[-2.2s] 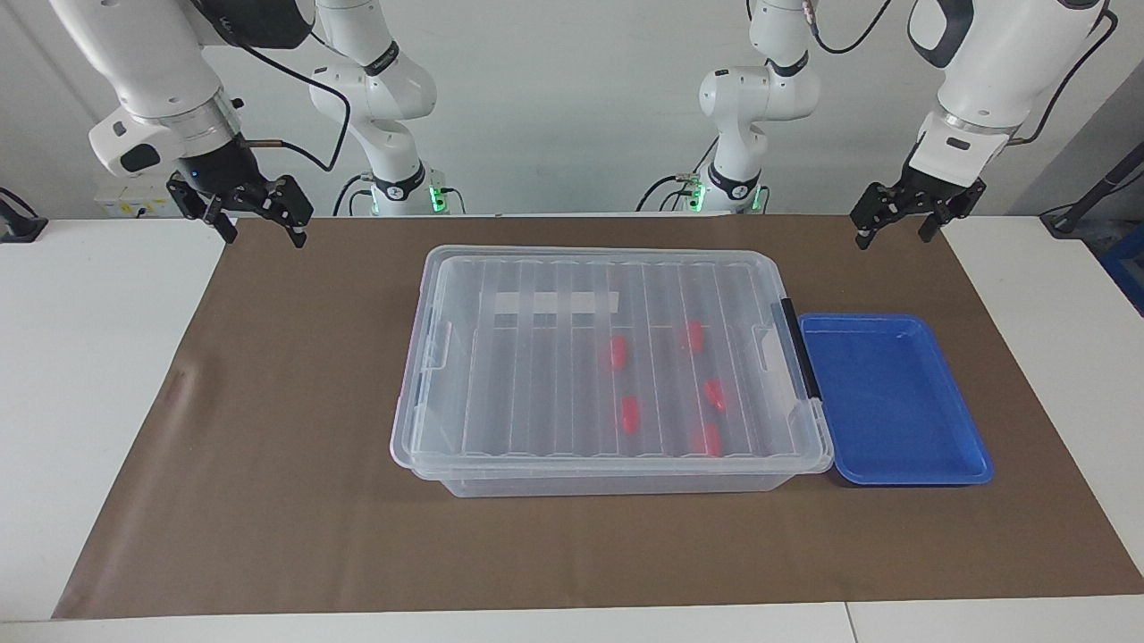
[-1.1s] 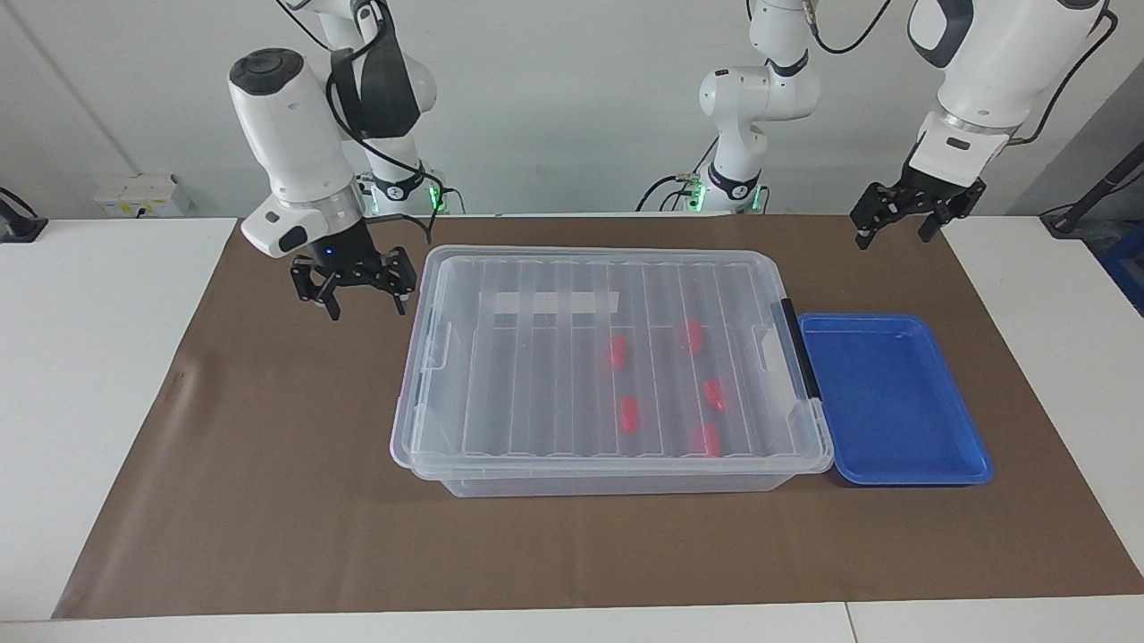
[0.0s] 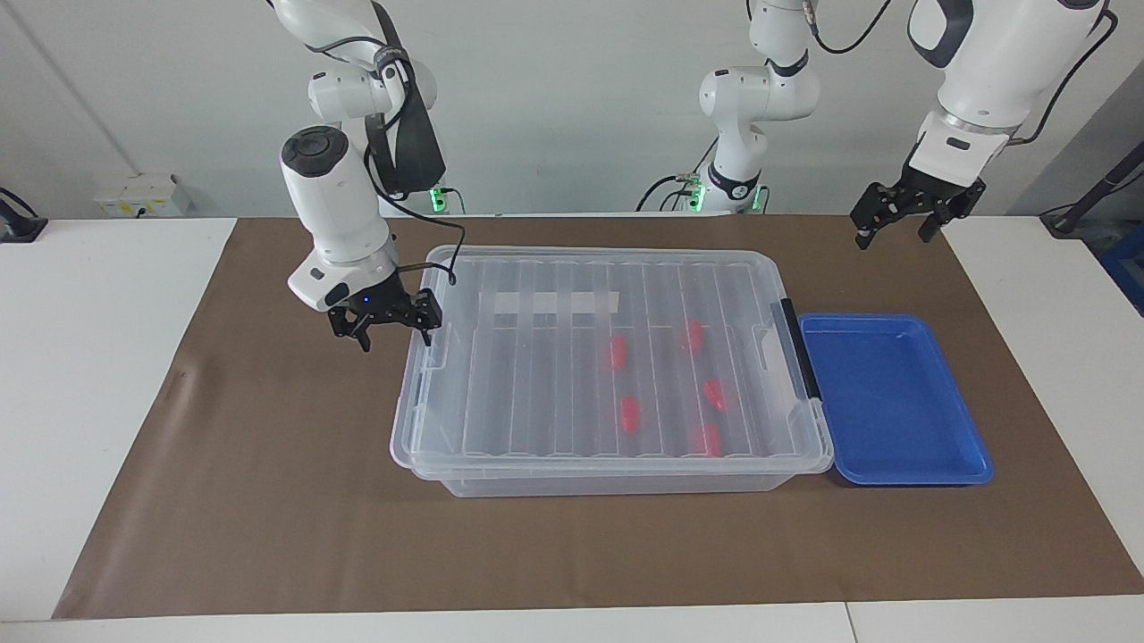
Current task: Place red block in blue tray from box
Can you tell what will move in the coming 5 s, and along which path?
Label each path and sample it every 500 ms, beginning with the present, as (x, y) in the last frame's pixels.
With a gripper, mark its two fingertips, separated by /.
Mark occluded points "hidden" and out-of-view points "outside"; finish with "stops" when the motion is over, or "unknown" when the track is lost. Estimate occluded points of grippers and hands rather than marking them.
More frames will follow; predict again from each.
clear plastic lid: (608, 354) (592, 354) (564, 354) (542, 354) (523, 354) (504, 353) (491, 352) stops
robot's left gripper: (866, 244)/(925, 236) (866, 244)/(925, 236) (867, 244)/(925, 236) (862, 268)/(913, 253) (858, 268)/(909, 253) (849, 281)/(895, 262) (772, 320)/(816, 301) (729, 358)/(776, 340) (721, 373)/(767, 355) (717, 382)/(763, 364) (708, 388)/(753, 371)
robot's right gripper: (370, 347)/(426, 342) (355, 349)/(413, 345) (325, 347)/(384, 346) (306, 346)/(365, 347) (290, 341)/(348, 345) (272, 336)/(330, 341) (261, 332)/(319, 339) (256, 326)/(313, 334) stops

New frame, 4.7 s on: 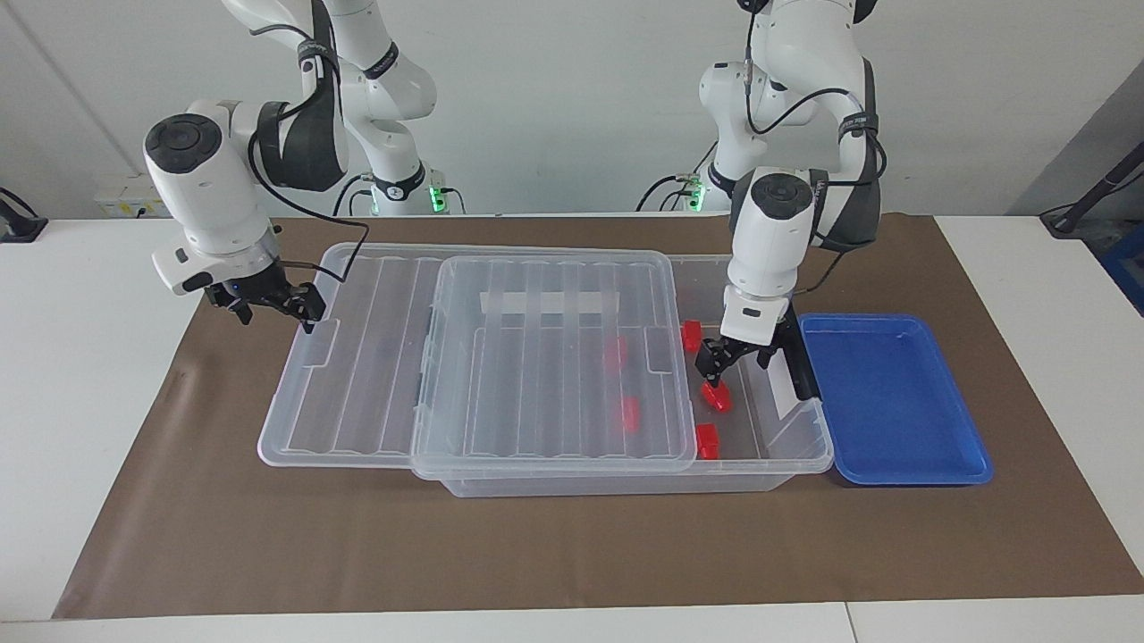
red block: (715, 393) (715, 393) (715, 393) (715, 393) (715, 393) (716, 394) (720, 394) (726, 381) (739, 361) (774, 340) (885, 308)
robot's left gripper: (716, 384)/(761, 366) (699, 391)/(743, 375) (697, 392)/(740, 376) (696, 393)/(738, 377) (698, 394)/(736, 380) (698, 397)/(732, 385) (707, 396)/(723, 390) (715, 384)/(730, 377) (724, 362)/(741, 355) (751, 342)/(767, 332) (871, 298)/(890, 293)
robot's right gripper: (249, 319)/(307, 328) (252, 321)/(310, 329) (241, 285)/(300, 294) (231, 226)/(293, 232) (230, 226)/(292, 233) (230, 226)/(292, 233) (230, 226)/(292, 233) (230, 226)/(292, 233) (230, 226)/(292, 233) (239, 236)/(286, 240) (249, 279)/(249, 279)

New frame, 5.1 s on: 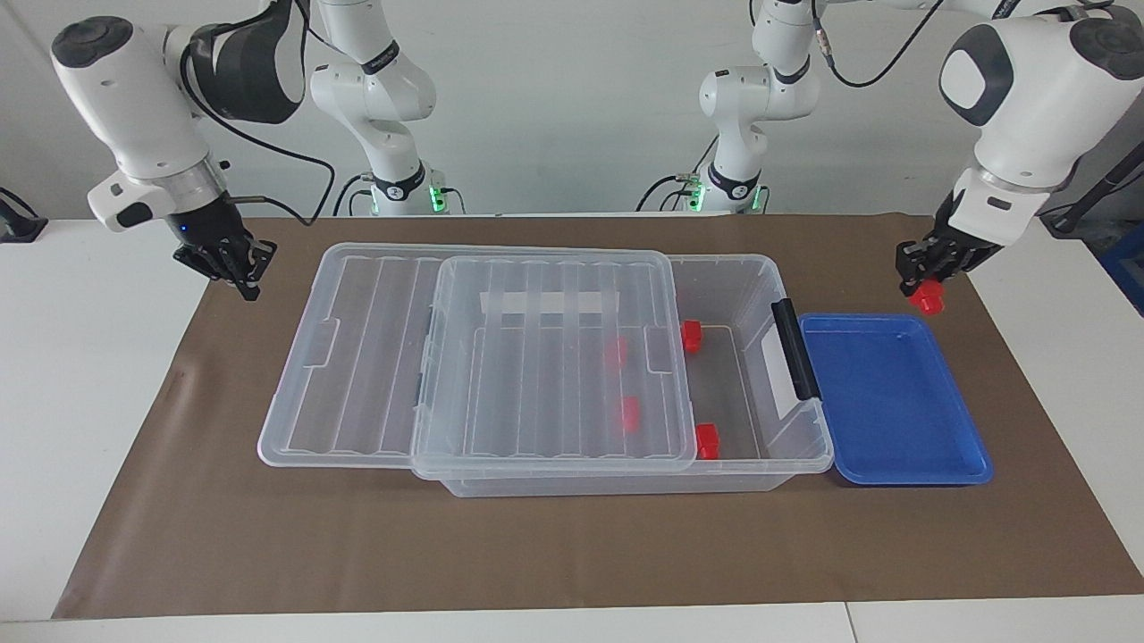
clear plastic lid: (484, 352) (484, 352) (485, 352) (503, 352) (535, 352) (566, 352) (579, 352) (588, 352) (597, 352) stops
red block: (928, 296) (927, 349) (911, 369) (888, 392) (881, 395) stops
robot's left gripper: (910, 291)/(931, 287) (913, 342)/(933, 340) (900, 364)/(918, 363) (875, 389)/(893, 388) (871, 391)/(889, 390) (867, 390)/(896, 389) (915, 328)/(951, 325) (905, 267)/(965, 263) (878, 255)/(938, 253) stops
robot's right gripper: (252, 296)/(253, 296) (265, 351)/(266, 351) (280, 357)/(280, 357) (308, 358)/(308, 358) (337, 358)/(337, 358) (368, 359)/(368, 359) (381, 357)/(381, 357) (391, 356)/(391, 356) (396, 355)/(397, 355) stops

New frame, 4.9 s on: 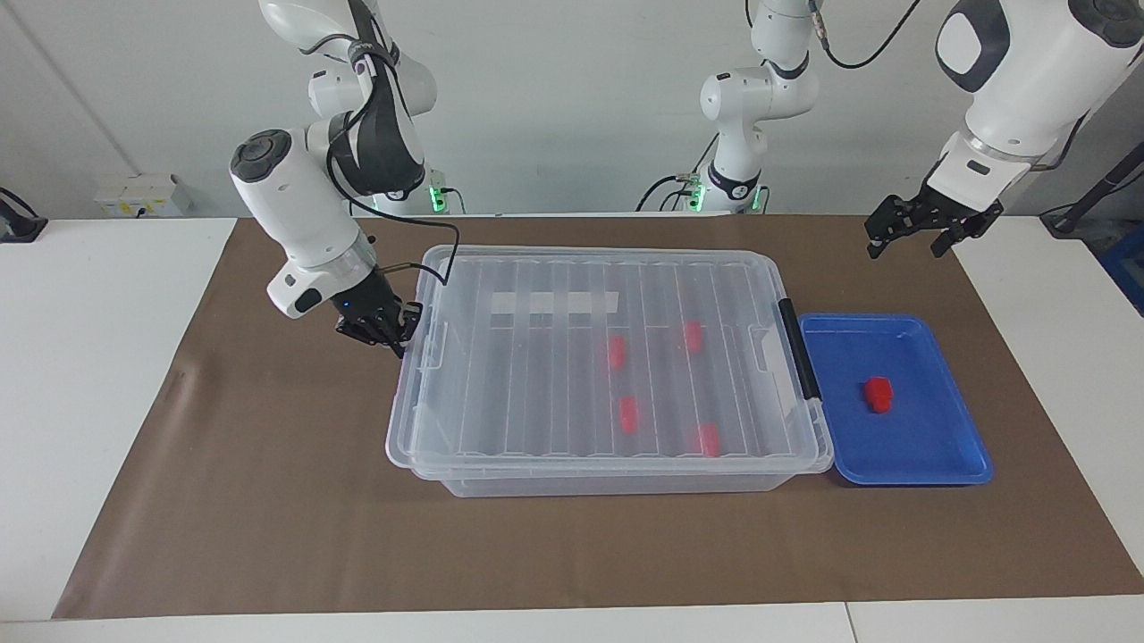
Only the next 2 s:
robot's right gripper: (404, 354)/(405, 354) (398, 355)/(398, 355) (338, 325)/(347, 324) (260, 252)/(318, 253) (245, 232)/(309, 235)

